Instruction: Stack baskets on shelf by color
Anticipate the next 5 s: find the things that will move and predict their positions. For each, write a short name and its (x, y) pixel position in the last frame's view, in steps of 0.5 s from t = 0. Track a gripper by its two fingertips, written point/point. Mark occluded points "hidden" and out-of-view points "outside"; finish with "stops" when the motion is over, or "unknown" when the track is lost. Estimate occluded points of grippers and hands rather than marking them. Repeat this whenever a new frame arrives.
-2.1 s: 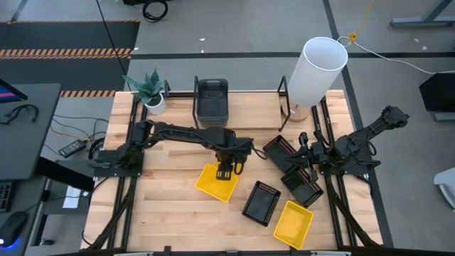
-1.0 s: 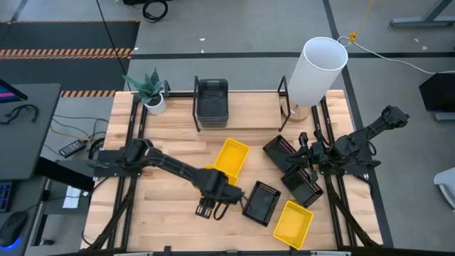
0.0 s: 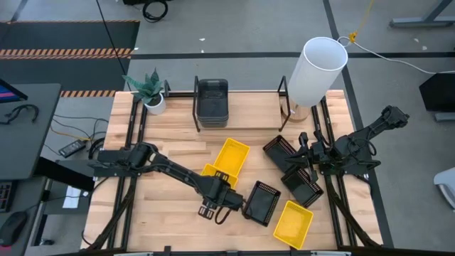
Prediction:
yellow basket: (217, 183) (217, 183) (222, 172) (228, 161) (233, 153) (233, 154) (234, 155) (237, 159) (242, 166) (239, 169) (239, 169)
yellow basket: (232, 158) (232, 158) (232, 158) (232, 158) (232, 158) (233, 158) (234, 158) (237, 161) (241, 166) stops
robot's left gripper: (218, 193)/(214, 201) (216, 196)/(215, 198) (210, 196)/(210, 197) (227, 182)/(227, 182) (224, 162)/(223, 163) (224, 151)/(223, 151) (223, 154)/(223, 154) (224, 164)/(223, 164) (230, 168)/(230, 168) (232, 170)/(226, 170) (233, 185)/(227, 188)

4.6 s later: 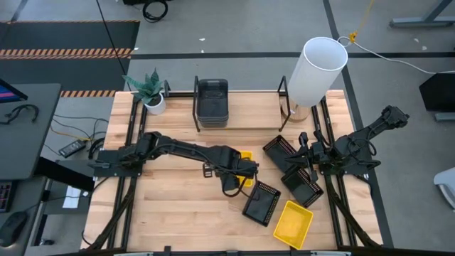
robot's left gripper: (233, 170)/(226, 170) (235, 186)/(231, 190) (244, 184)/(243, 189) (266, 211)/(264, 217) (276, 219)/(275, 225) (262, 219)/(261, 225) (260, 223)/(256, 234) (259, 217)/(256, 225) (261, 216)/(259, 223) (257, 211)/(255, 217) (250, 193)/(249, 194)

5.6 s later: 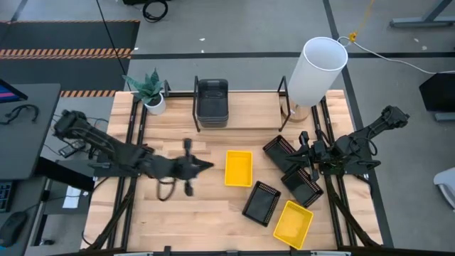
robot's left gripper: (215, 167)/(215, 167) (176, 153)/(176, 153) (169, 146)/(169, 146) (162, 148)/(162, 148) (165, 160)/(165, 161) stops
robot's right gripper: (285, 158)/(285, 157) (289, 154)/(288, 153) (287, 146)/(286, 145) (268, 155)/(268, 155) (272, 154)/(272, 153) (280, 158)/(284, 152) (278, 168)/(282, 160) (299, 180)/(303, 174) (306, 179)/(311, 173) (305, 178)/(309, 174) (310, 181)/(310, 181)

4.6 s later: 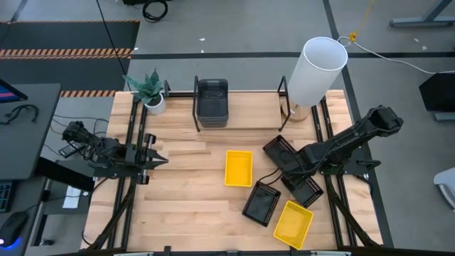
black perforated basket: (302, 187) (300, 177) (297, 167) (294, 159) (289, 156) (284, 153) (285, 160) stops
robot's right gripper: (305, 178)/(307, 175) (312, 181)/(312, 180) (310, 164)/(310, 164) (294, 144)/(294, 144) (288, 136)/(288, 135) (286, 142)/(286, 142) (289, 153)/(290, 152) (289, 156)/(292, 153) (270, 177)/(272, 174) (263, 189)/(265, 184) (264, 188)/(267, 181)

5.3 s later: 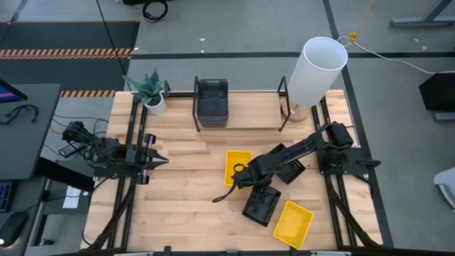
black perforated basket: (285, 163) (285, 163) (285, 163) (285, 163) (286, 164) (290, 167) (290, 169) (289, 169) (289, 169) (272, 156) (271, 155)
black perforated basket: (285, 163) (285, 163) (285, 163) (285, 163) (286, 164) (290, 167) (290, 169) (289, 169) (289, 169) (272, 156) (271, 155)
black perforated basket: (262, 203) (264, 206) (271, 200) (279, 184) (285, 166) (290, 166) (290, 168) (289, 169) (289, 169) (272, 155) (271, 154)
robot's right gripper: (262, 190)/(264, 183) (264, 190)/(265, 188) (267, 188)/(267, 188) (273, 166)/(273, 166) (278, 150)/(278, 150) (277, 156)/(276, 155) (277, 163)/(274, 160) (278, 164)/(273, 158) (273, 164)/(268, 158) (262, 142)/(259, 136) (257, 155)/(257, 148)

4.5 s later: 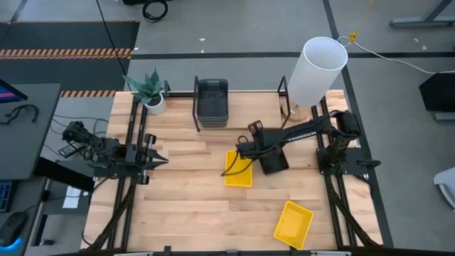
black perforated basket: (272, 156) (271, 155) (271, 154) (270, 154) (269, 154) (266, 149) (260, 133) (243, 117) (238, 107) stops
black perforated basket: (272, 156) (271, 155) (271, 154) (270, 154) (269, 154) (266, 149) (260, 134) (243, 118) (238, 108) stops
black perforated basket: (272, 155) (271, 154) (271, 154) (270, 154) (269, 154) (266, 148) (260, 133) (243, 117) (238, 107) stops
robot's right gripper: (262, 142)/(259, 136) (257, 155)/(257, 148) (270, 173)/(270, 165) (271, 176)/(270, 169) (273, 172)/(273, 171) (272, 170)/(272, 169) (261, 152)/(261, 151) (245, 134)/(245, 133) (238, 123)/(238, 122) stops

